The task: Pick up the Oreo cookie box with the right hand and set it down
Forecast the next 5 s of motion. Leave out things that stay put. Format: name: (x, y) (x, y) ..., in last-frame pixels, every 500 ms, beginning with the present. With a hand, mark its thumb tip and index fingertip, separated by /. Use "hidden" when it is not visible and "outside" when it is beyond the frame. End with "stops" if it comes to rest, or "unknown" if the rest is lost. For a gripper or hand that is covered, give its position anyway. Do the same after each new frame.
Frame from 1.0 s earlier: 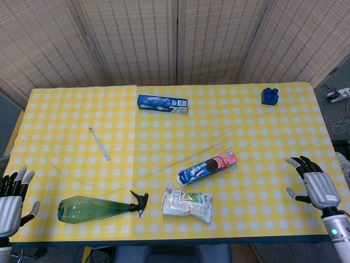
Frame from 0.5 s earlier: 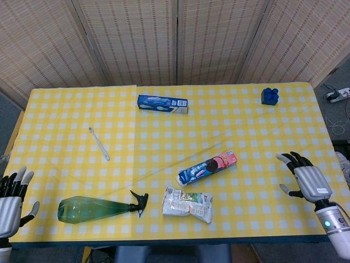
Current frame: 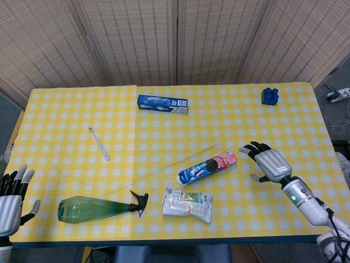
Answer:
blue and pink Oreo box: (207, 168) (207, 168) (207, 168) (206, 167) (211, 163) (220, 148) (226, 135) (223, 127) (216, 116) (204, 143) (204, 162)
small blue cookie packet: hidden hidden hidden hidden hidden hidden hidden (212, 149) (195, 159) stops
right robot hand: (251, 175)/(239, 149) (229, 172)/(214, 150) (228, 170)/(214, 148) (228, 169)/(218, 152) (234, 160)/(223, 145) (239, 142)/(228, 128) (237, 131)/(226, 116) (237, 122)/(227, 107) (238, 110)/(227, 94) (230, 142)/(219, 124) (230, 163)/(221, 143)

